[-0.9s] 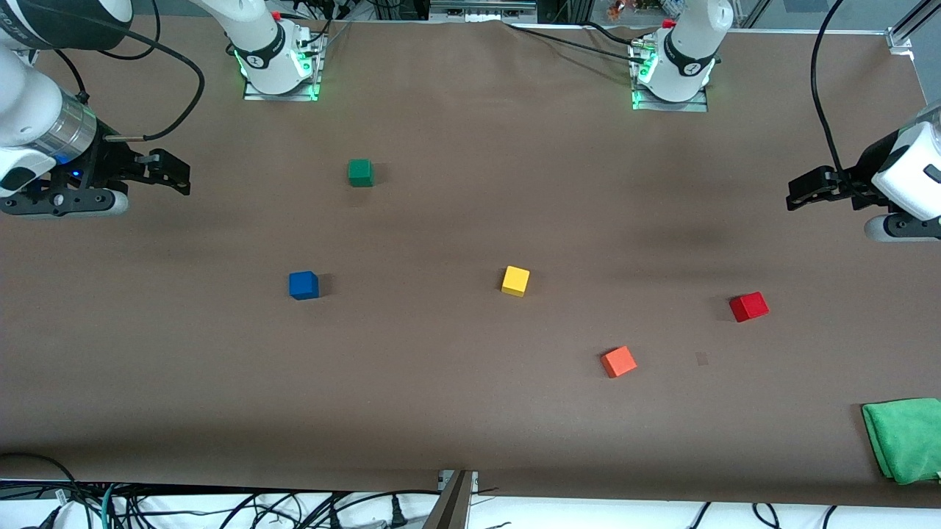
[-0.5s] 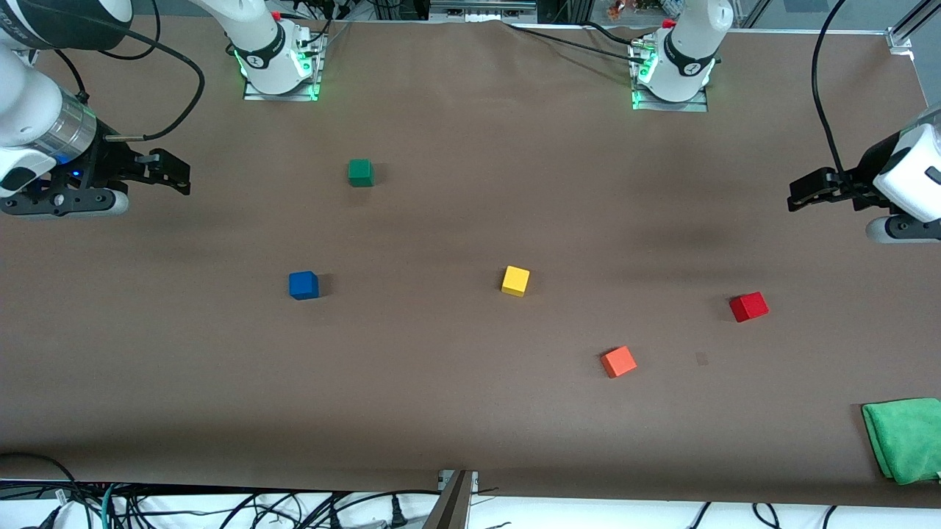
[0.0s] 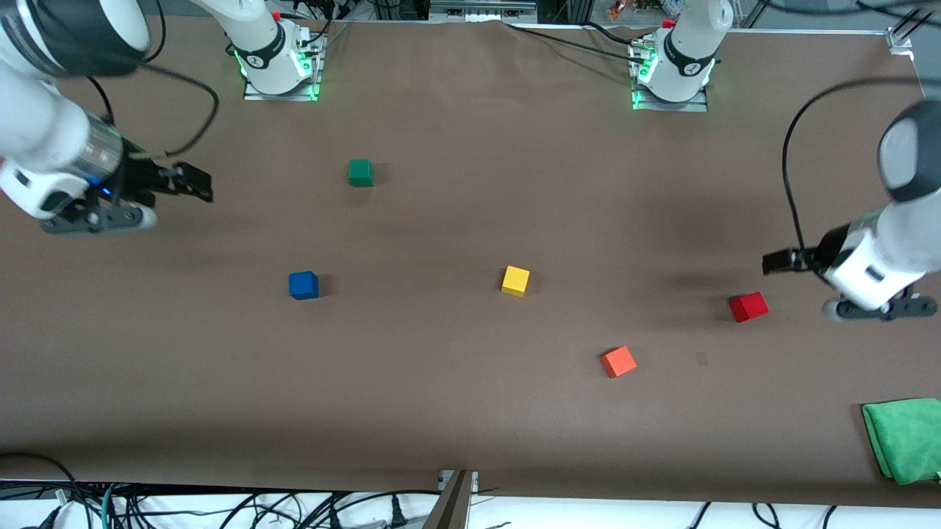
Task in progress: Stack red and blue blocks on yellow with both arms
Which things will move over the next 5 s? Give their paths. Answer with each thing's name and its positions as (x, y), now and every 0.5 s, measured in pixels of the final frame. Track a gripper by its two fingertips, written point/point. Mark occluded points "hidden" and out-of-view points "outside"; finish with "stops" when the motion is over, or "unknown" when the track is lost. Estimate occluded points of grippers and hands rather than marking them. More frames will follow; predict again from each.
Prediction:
blue block: (303, 285) (303, 285) (303, 285) (301, 284) (298, 283) (288, 278) (278, 273) (280, 270) (292, 268) (304, 266) (311, 265)
red block: (748, 307) (748, 307) (748, 307) (748, 307) (748, 307) hidden hidden hidden hidden (523, 276) (521, 276)
robot's left gripper: (767, 268)/(820, 266) (765, 309)/(809, 303) (746, 310)/(785, 303) (740, 311)/(777, 303) (739, 309)/(761, 304) (699, 310)/(721, 309) (565, 280)/(589, 286) (514, 272)/(537, 280) stops
robot's right gripper: (155, 202)/(208, 198) (232, 270)/(274, 268) (277, 284)/(315, 281) (292, 284)/(316, 282) (284, 280)/(307, 277) (248, 269)/(275, 266) (251, 271)/(278, 268) (269, 264)/(297, 262) (282, 263)/(310, 262) (293, 262)/(321, 262) (298, 260)/(326, 260)

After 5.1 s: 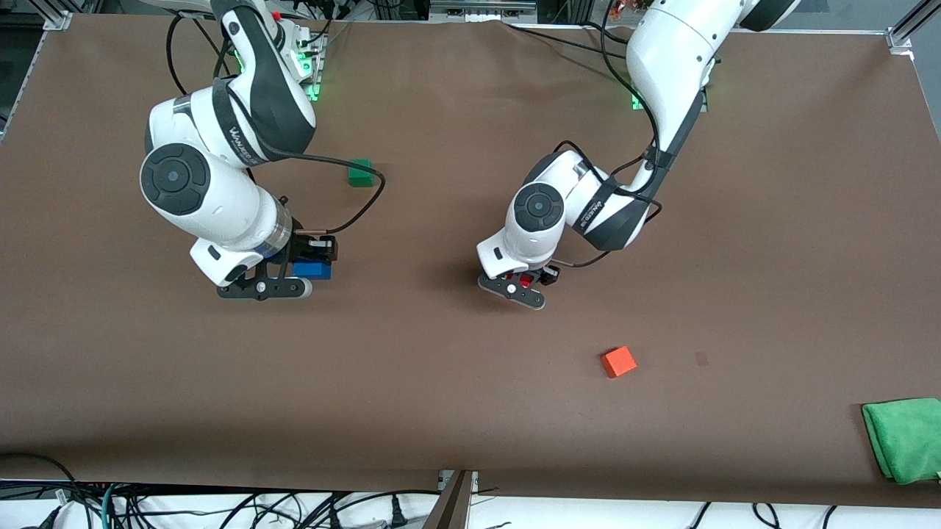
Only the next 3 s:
blue block: (312, 264) (370, 261) (429, 257) (508, 252) (515, 265) stops
robot's left gripper: (509, 271)/(531, 279) (505, 276)/(546, 287) (608, 318)/(660, 320) (775, 264)/(839, 260) (808, 239)/(868, 233) (802, 229)/(861, 223) (805, 230)/(864, 223)
robot's right gripper: (298, 260)/(326, 260) (302, 259)/(330, 259) (398, 250)/(424, 256) (499, 246)/(522, 253) (502, 260)/(526, 266) (507, 263)/(530, 268) (498, 260)/(539, 269)

